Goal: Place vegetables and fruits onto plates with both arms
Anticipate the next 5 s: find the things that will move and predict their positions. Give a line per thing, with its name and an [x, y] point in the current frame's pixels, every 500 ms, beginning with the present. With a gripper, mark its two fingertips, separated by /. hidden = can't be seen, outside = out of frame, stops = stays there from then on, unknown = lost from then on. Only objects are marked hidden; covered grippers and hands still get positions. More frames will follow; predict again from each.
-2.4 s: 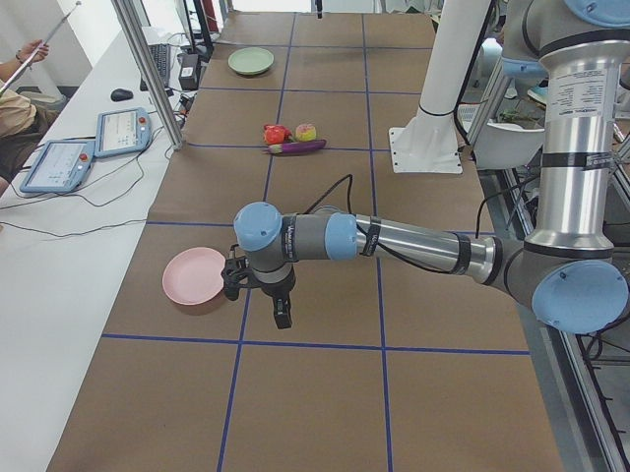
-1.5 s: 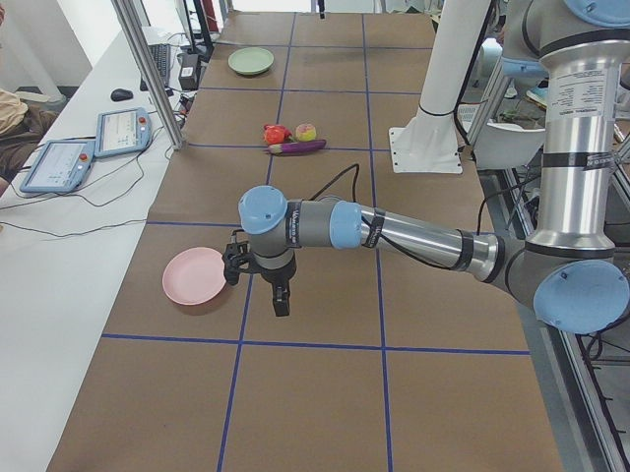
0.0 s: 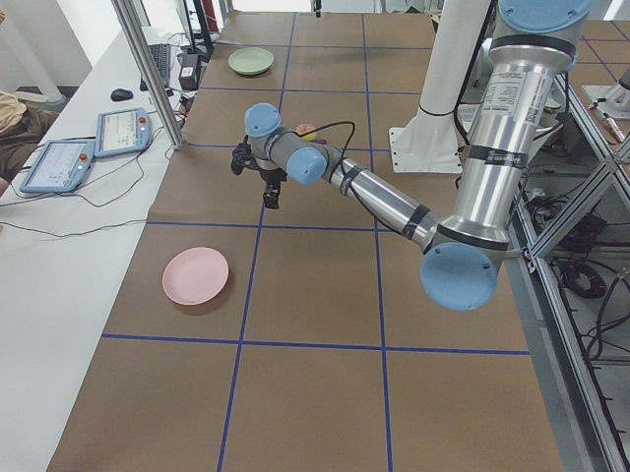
purple eggplant: hidden [296, 147] [296, 147] [296, 147] [296, 147] [296, 147] [296, 147] [296, 147] [296, 147] [269, 164] [239, 182]
robot's left gripper: [275, 207]/[283, 182] [277, 180]/[284, 159] [281, 164]/[287, 146] [280, 159]/[285, 142] [286, 158]/[289, 140] [290, 156]/[292, 139] [291, 157]/[294, 140] [294, 156]/[296, 144] [295, 154]/[296, 147] [279, 148]/[279, 141] [244, 174]/[245, 166]

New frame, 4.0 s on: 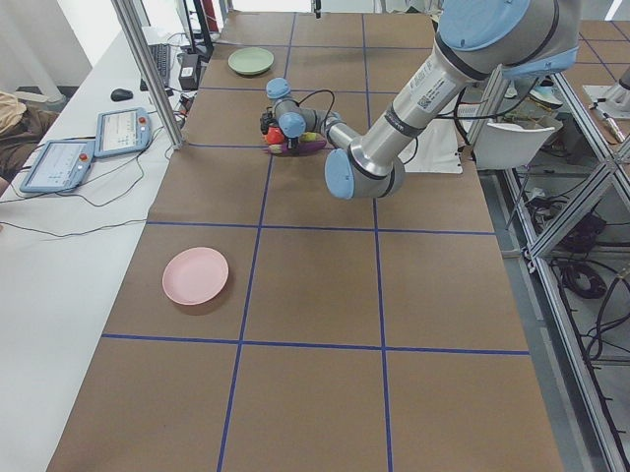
purple eggplant: [296, 147] [267, 165] [237, 183] [216, 207] [205, 238] [194, 269] [189, 285] stops
robot's left gripper: [295, 154]/[296, 147] [277, 148]/[277, 140] [241, 177]/[242, 169] [203, 225]/[206, 216] [191, 271]/[194, 262] [186, 282]/[190, 273] [182, 271]/[189, 250] [189, 240]/[193, 218] [205, 217]/[205, 194] [216, 209]/[215, 187] [219, 209]/[218, 187]
robot's right gripper: [320, 21]/[318, 16] [319, 21]/[316, 16] [315, 21]/[311, 17] [315, 24]/[310, 20] [316, 25]/[311, 22] [315, 27]/[311, 24] [308, 35]/[306, 32] [298, 58]/[300, 53] [300, 104]/[307, 99] [295, 123]/[305, 118] [296, 127]/[307, 122]

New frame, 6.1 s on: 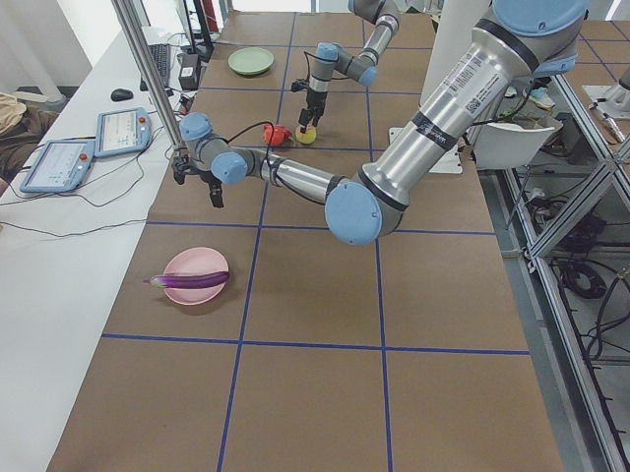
yellow-pink peach: [305, 134] [305, 134] [300, 125] [290, 108] [275, 83] [258, 53] [253, 49] [250, 49] stops
robot's left gripper: [220, 206]/[219, 185] [221, 206]/[220, 184] [221, 205]/[220, 183] [225, 199]/[223, 178] [241, 184]/[238, 165] [254, 166]/[251, 147] [261, 140]/[259, 123] [264, 124]/[267, 108] [260, 123]/[269, 112] [261, 125]/[271, 117] [266, 130]/[275, 121]
robot's right gripper: [303, 134]/[314, 128] [302, 137]/[312, 131] [300, 137]/[310, 132] [287, 116]/[297, 113] [267, 88]/[276, 84] [252, 59]/[261, 52] [257, 50]/[266, 42] [263, 52]/[272, 42] stops

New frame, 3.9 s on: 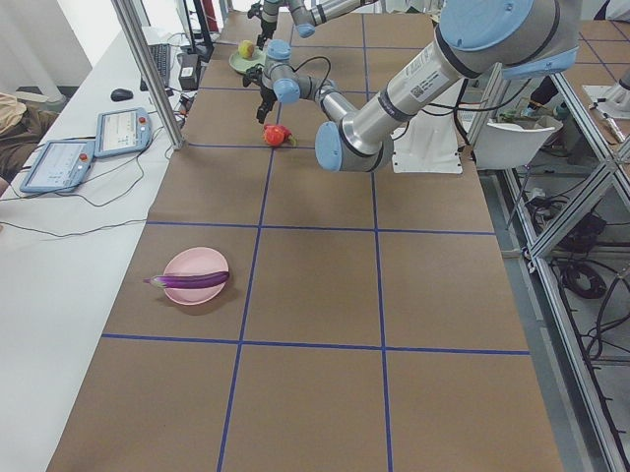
red chili pepper: [281, 132] [281, 132] [281, 132] [280, 131] [278, 125] [276, 119] [272, 117] [250, 151] [228, 184] [209, 216] [205, 241]
robot's left gripper: [261, 123]/[269, 111] [260, 123]/[270, 114] [265, 128]/[275, 120] [266, 132]/[276, 124] [270, 133]/[278, 126] [272, 131]/[276, 127] [262, 112]/[266, 108] [242, 120]/[245, 115] [215, 164]/[218, 159] [198, 231]/[200, 225] [194, 262]/[195, 256]
robot's right gripper: [263, 52]/[271, 42] [263, 51]/[272, 41] [263, 51]/[271, 41] [263, 52]/[272, 42] [262, 52]/[271, 43] [261, 53]/[271, 45] [260, 58]/[271, 52] [265, 77]/[276, 73] [273, 95]/[284, 91] [278, 102]/[288, 98] [278, 103]/[288, 99]

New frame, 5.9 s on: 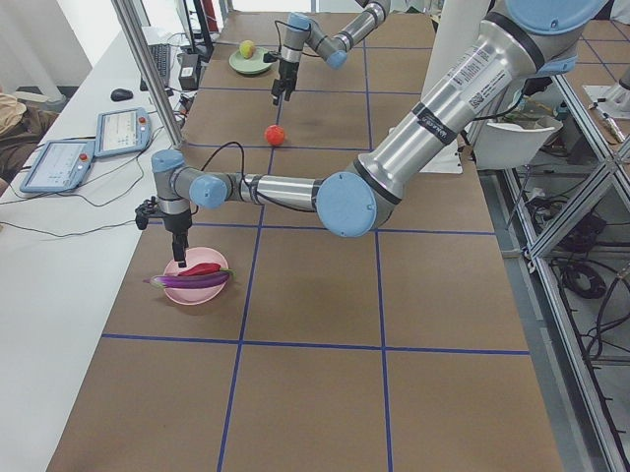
red pomegranate: [275, 136] [275, 136] [275, 136] [275, 136] [275, 136] [275, 136] [275, 136] [273, 134] [271, 131] [269, 128] [264, 106]
robot's left gripper: [183, 266]/[185, 250] [182, 250]/[184, 231] [183, 239]/[186, 219] [185, 237]/[187, 217] [186, 236]/[188, 216] [186, 235]/[188, 215] [187, 232]/[188, 212] [189, 232]/[190, 212] [191, 232]/[191, 213] [193, 229]/[193, 209] [200, 221]/[200, 202]
robot's right gripper: [277, 107]/[287, 103] [276, 111]/[286, 107] [271, 123]/[283, 119] [271, 130]/[283, 126] [271, 133]/[284, 128] [271, 135]/[284, 130] [271, 136]/[283, 131] [270, 137]/[283, 132] [270, 138]/[282, 134] [267, 134]/[277, 130] [251, 103]/[261, 99]

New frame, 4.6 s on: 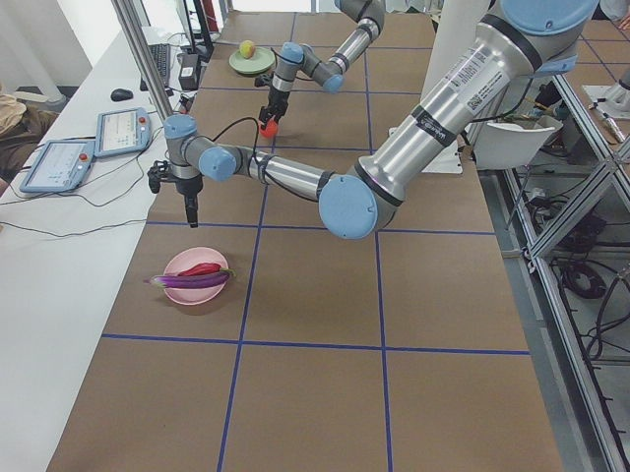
red pomegranate: [269, 128] [263, 101] [257, 75] [252, 51] [259, 57] stops
robot's left gripper: [194, 227]/[194, 208] [202, 220]/[201, 201] [205, 216]/[204, 197] [206, 215]/[204, 196] [206, 215]/[204, 196] [209, 213]/[208, 194] [218, 222]/[220, 201] [226, 249]/[232, 224] [245, 270]/[253, 243] [254, 273]/[259, 245] [259, 297]/[262, 266]
robot's right gripper: [264, 131]/[275, 127] [249, 96]/[259, 91] [245, 63]/[255, 58] [250, 56]/[260, 50] [251, 58]/[263, 51] [252, 46]/[262, 40] [265, 31]/[272, 26] [285, 19]/[287, 14] [302, 15]/[301, 8] [308, 3]/outside outside

